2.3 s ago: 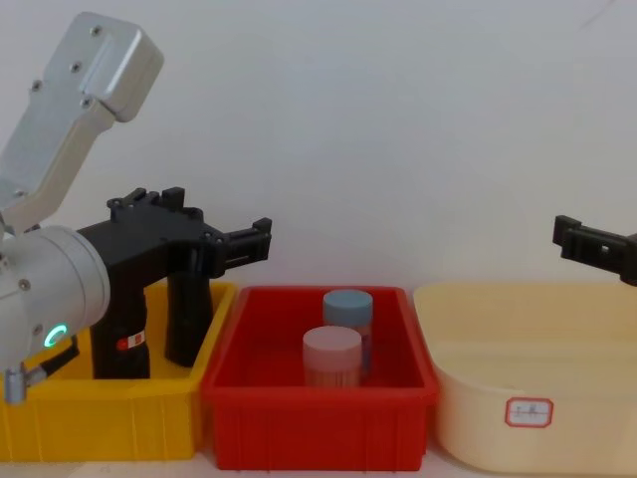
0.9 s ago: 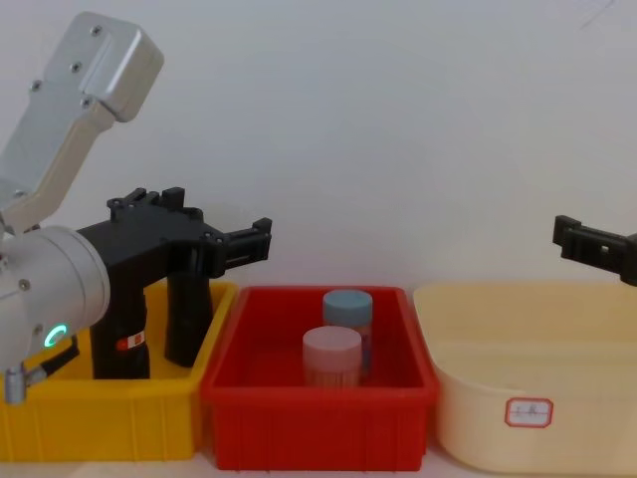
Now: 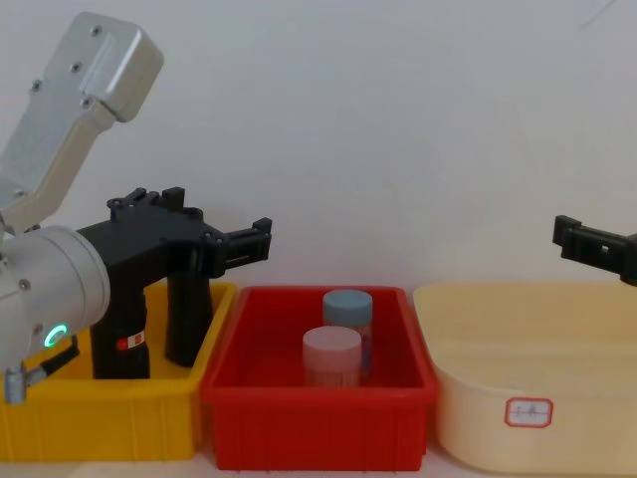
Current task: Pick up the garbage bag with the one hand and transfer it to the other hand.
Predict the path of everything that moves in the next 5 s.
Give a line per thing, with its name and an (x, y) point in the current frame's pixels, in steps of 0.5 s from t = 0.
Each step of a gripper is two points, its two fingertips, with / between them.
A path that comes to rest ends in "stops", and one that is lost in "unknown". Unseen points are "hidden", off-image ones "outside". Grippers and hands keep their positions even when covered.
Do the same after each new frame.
black garbage bag roll with red label: (116, 321) (116, 321) (116, 321) (116, 321) (116, 321) (116, 321) (118, 320) (121, 319) (124, 318) (138, 271) (159, 199)
robot's left gripper: (182, 196)/(264, 230) (167, 200)/(247, 234) (106, 212)/(183, 247) (47, 221)/(121, 255) (36, 232)/(107, 263) (58, 244)/(125, 273) (85, 257)/(149, 284) (108, 265)/(168, 290) (130, 273)/(164, 286) (138, 260)/(165, 271) (161, 150)/(190, 158)

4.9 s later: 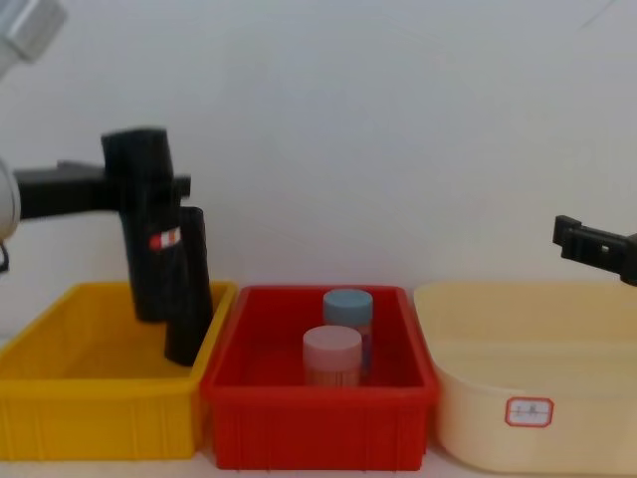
black garbage bag roll with red label: (150, 225) (206, 129) (273, 100) (311, 100) (323, 100) (327, 100) (328, 100) (328, 100) (325, 100) stops
robot's left gripper: (157, 172)/(185, 181) (207, 61)/(236, 64) (283, 45)/(313, 45) (316, 45)/(346, 45) (326, 45)/(357, 45) stops
robot's right gripper: (556, 224)/outside (556, 224)/outside (556, 224)/outside (550, 219)/outside (502, 209)/(578, 186) (425, 188)/(489, 161) (373, 169)/(434, 143) (329, 154)/(390, 130) (292, 149)/(353, 126) (267, 155)/(327, 132) (253, 158)/(312, 136)

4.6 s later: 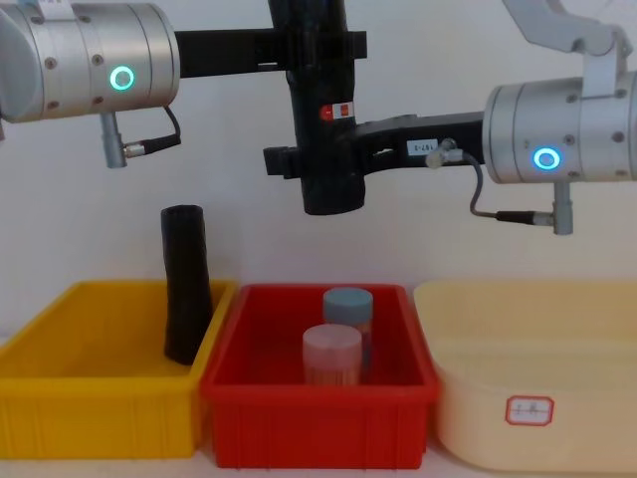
black garbage bag roll with red label: (321, 102) (320, 102) (317, 102) (315, 102) (328, 95) (362, 87) (418, 110) (482, 151) (546, 193) (558, 264) (557, 344)
robot's left gripper: (330, 44)/(361, 45) (330, 44)/(361, 45) (330, 44)/(361, 45) (330, 44)/(361, 45) (320, 44)/(375, 45) (321, 43)/(389, 42) (329, 32)/(393, 25) (282, 8)/(346, 3) (214, 17)/(282, 19) (144, 64)/(217, 74) (80, 119)/(158, 134)
robot's right gripper: (264, 155)/(324, 133) (251, 159)/(310, 137) (254, 156)/(296, 141) (257, 155)/(290, 142) (270, 145)/(303, 134) (308, 132)/(343, 123) (359, 140)/(395, 133) (430, 177)/(467, 169) (496, 237)/(536, 228) (535, 288)/(574, 280) (541, 292)/(592, 281)

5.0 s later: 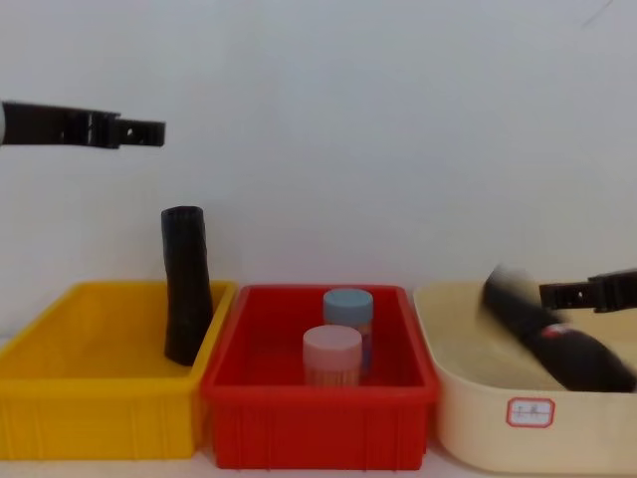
black garbage bag roll with red label: (557, 344) (536, 356) (527, 361) stops
robot's left gripper: (80, 119)/(158, 134) (49, 146)/(129, 162) (40, 153)/(120, 170) stops
robot's right gripper: (541, 292)/(592, 281) (536, 296)/(606, 280) (500, 283)/(567, 264) (403, 266)/(465, 244) (358, 293)/(417, 266) (340, 339)/(394, 301) (322, 346)/(375, 306) (310, 353)/(362, 313) (296, 361)/(349, 322) (290, 371)/(340, 334) (294, 368)/(329, 342)

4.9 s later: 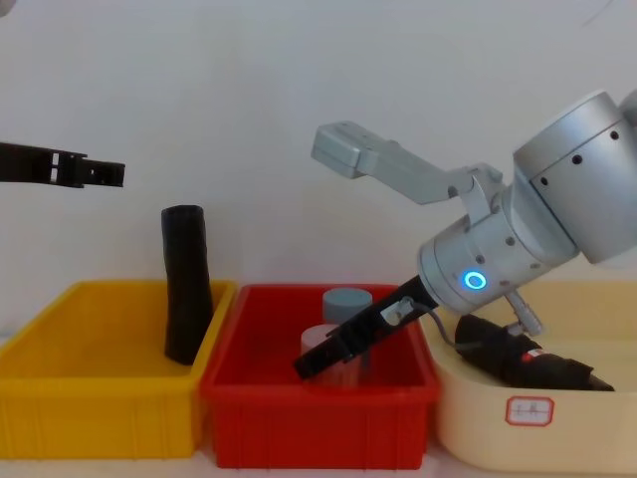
toothpick jar with pink lid: (330, 370) (340, 334) (385, 262) (477, 200) (558, 250) (591, 319) (602, 338) (606, 341) (604, 339) (611, 353) (619, 366)
robot's left gripper: (36, 156)/(117, 173) (36, 156)/(117, 173) (36, 156)/(117, 173) (36, 156)/(117, 173) (36, 156)/(117, 173) (36, 156)/(117, 173) (36, 156)/(117, 173) (36, 156)/(117, 173) (36, 156)/(117, 173) (36, 156)/(117, 173) (64, 142)/(142, 158)
robot's right gripper: (294, 367)/(329, 342) (296, 349)/(332, 326) (337, 239)/(376, 226) (450, 154)/(491, 147) (531, 223)/(574, 218) (562, 308)/(607, 301) (565, 338)/(630, 327) (568, 346)/(634, 335) (570, 330)/(635, 317) (583, 274)/outside (548, 281)/(618, 268)

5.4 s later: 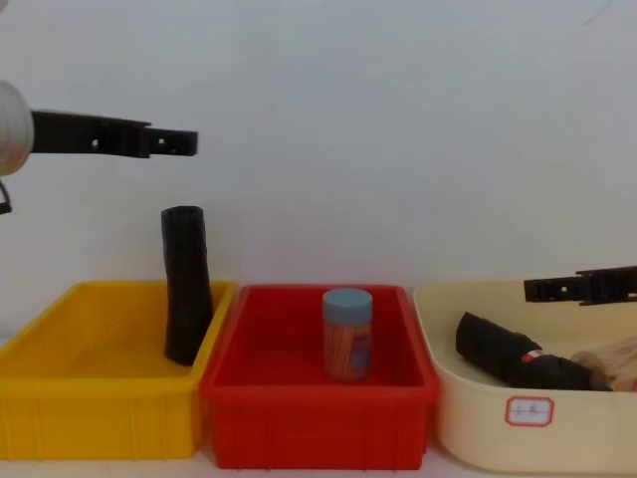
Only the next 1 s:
robot's left gripper: (117, 128)/(191, 143) (202, 127)/(271, 138) (240, 144)/(305, 152)
robot's right gripper: (524, 288)/(596, 279) (532, 243)/(609, 236) (524, 197)/(603, 190)

